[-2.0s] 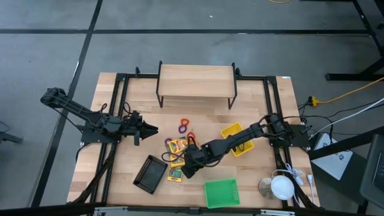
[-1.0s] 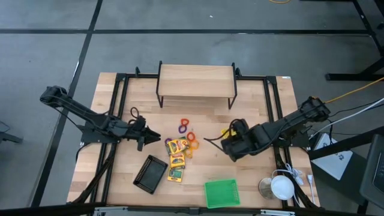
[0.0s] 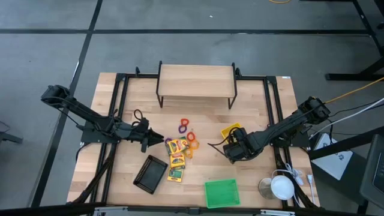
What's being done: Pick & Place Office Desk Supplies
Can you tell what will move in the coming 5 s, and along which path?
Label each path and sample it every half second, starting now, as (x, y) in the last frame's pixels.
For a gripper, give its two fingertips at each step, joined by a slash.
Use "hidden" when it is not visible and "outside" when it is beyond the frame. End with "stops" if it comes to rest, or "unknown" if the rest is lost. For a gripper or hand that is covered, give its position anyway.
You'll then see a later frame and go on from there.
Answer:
robot's left gripper: (165, 137)/(165, 140) (165, 136)/(166, 139) (163, 138)/(163, 143) (166, 142)/(164, 149) (164, 140)/(160, 147) (156, 137)/(151, 142) (165, 143)/(160, 147) (171, 146)/(167, 149) (172, 144)/(167, 148) (176, 144)/(173, 146) (181, 145)/(180, 145)
robot's right gripper: (237, 147)/(240, 146) (240, 144)/(249, 142) (230, 127)/(239, 125) (229, 124)/(238, 122) (228, 124)/(237, 123) (228, 124)/(237, 123) (227, 122)/(237, 121) (227, 121)/(236, 120) (226, 117)/(235, 117) stops

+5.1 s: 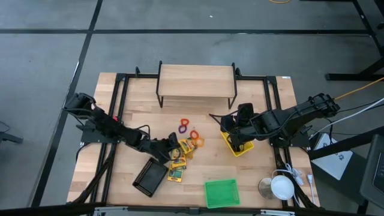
yellow crayon box: (185, 146) (181, 136) (176, 125) (162, 149) (148, 171) (142, 178) hidden (151, 179) stops
robot's left gripper: (183, 144)/(183, 144) (185, 131)/(185, 131) (173, 116)/(173, 116) (159, 138)/(159, 138) (144, 164)/(144, 164) (141, 177)/(141, 177) (142, 181)/(142, 181) (153, 170)/(153, 170) (149, 165)/(146, 172) (172, 148)/(170, 156) (183, 149)/(179, 155)

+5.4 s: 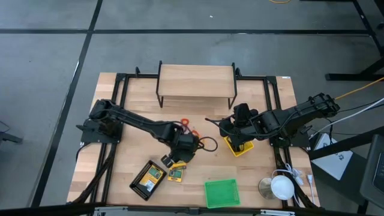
yellow crayon box: (178, 158) (178, 158) (178, 158) (178, 158) (178, 158) (176, 158) (175, 158) (172, 155) (169, 146) (168, 141) (166, 138)
robot's left gripper: (189, 151)/(184, 157) (190, 154)/(186, 159) (170, 132)/(168, 139) (156, 127)/(156, 133) (158, 134)/(159, 140) (157, 135)/(157, 141) (154, 133)/(154, 139) (154, 133)/(154, 139) (158, 131)/(158, 136) (159, 125)/(161, 126) (160, 125)/(162, 125)
robot's right gripper: (223, 119)/(231, 116) (222, 121)/(231, 117) (216, 138)/(224, 136) (190, 160)/(196, 159) (189, 159)/(194, 159) (184, 160)/(189, 161) (176, 165)/(182, 165) (177, 163)/(178, 163) (174, 152)/(174, 152) (171, 149)/(172, 149) (168, 144)/(168, 144)

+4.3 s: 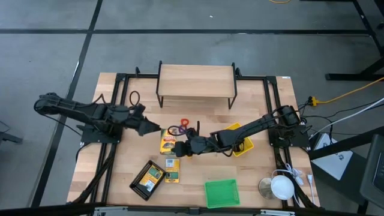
yellow crayon box: (169, 142) (167, 139) (165, 137) (164, 134) (160, 137) (157, 143) (154, 156) (151, 169) (149, 178) stops
robot's left gripper: (160, 125)/(161, 127) (159, 125)/(161, 125) (163, 124)/(165, 124) (167, 127)/(167, 127) (167, 129)/(167, 129) (158, 137)/(158, 137) (148, 151)/(148, 151) (152, 170)/(152, 170) (156, 174)/(156, 174) (153, 180)/(153, 180) (157, 176)/(157, 177)
robot's right gripper: (172, 150)/(172, 150) (170, 147)/(170, 147) (167, 144)/(167, 144) (167, 142)/(167, 142) (166, 142)/(167, 142) (167, 150)/(171, 149) (168, 153)/(172, 152) stops

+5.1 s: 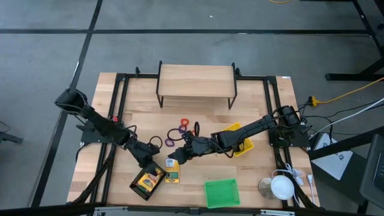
robot's left gripper: (157, 176)/(158, 176) (157, 176)/(158, 177) (157, 176)/(160, 179) (145, 175)/(149, 180) (150, 174)/(154, 178) (143, 178)/(147, 180) (162, 169)/(162, 170) (172, 151)/(172, 155) (171, 143)/(170, 153) (175, 162)/(175, 172) (177, 170)/(177, 179)
robot's right gripper: (168, 156)/(172, 154) (168, 156)/(172, 154) (168, 156)/(172, 154) (168, 156)/(172, 154) (168, 155)/(172, 152) (168, 156)/(172, 153) (160, 146)/(160, 143) (173, 133)/(166, 129) (175, 134)/(170, 129) (211, 116)/(214, 109) (235, 125)/(240, 117)

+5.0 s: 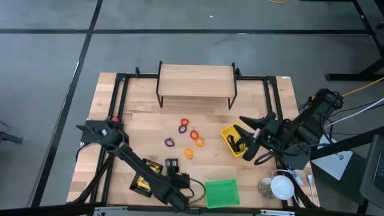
yellow crayon box: (172, 170) (172, 170) (172, 170) (172, 170) (172, 170) (173, 169) (173, 168) (175, 167) (168, 172) (140, 185) (122, 189)
robot's left gripper: (177, 170)/(177, 179) (176, 177)/(176, 186) (175, 178)/(175, 187) (174, 178)/(173, 186) (173, 174)/(173, 182) (175, 167)/(175, 173) (176, 165)/(176, 169) (179, 166)/(179, 166) (176, 165)/(176, 165) (148, 179)/(148, 179) (135, 173)/(135, 173)
robot's right gripper: (235, 125)/(240, 117) (231, 137)/(235, 128) (230, 138)/(234, 129) (229, 139)/(233, 130) (228, 138)/(233, 129) (228, 138)/(233, 130) (228, 139)/(232, 130) (228, 139)/(232, 130) (228, 139)/(232, 131) (228, 139)/(232, 132) (226, 133)/(231, 127)

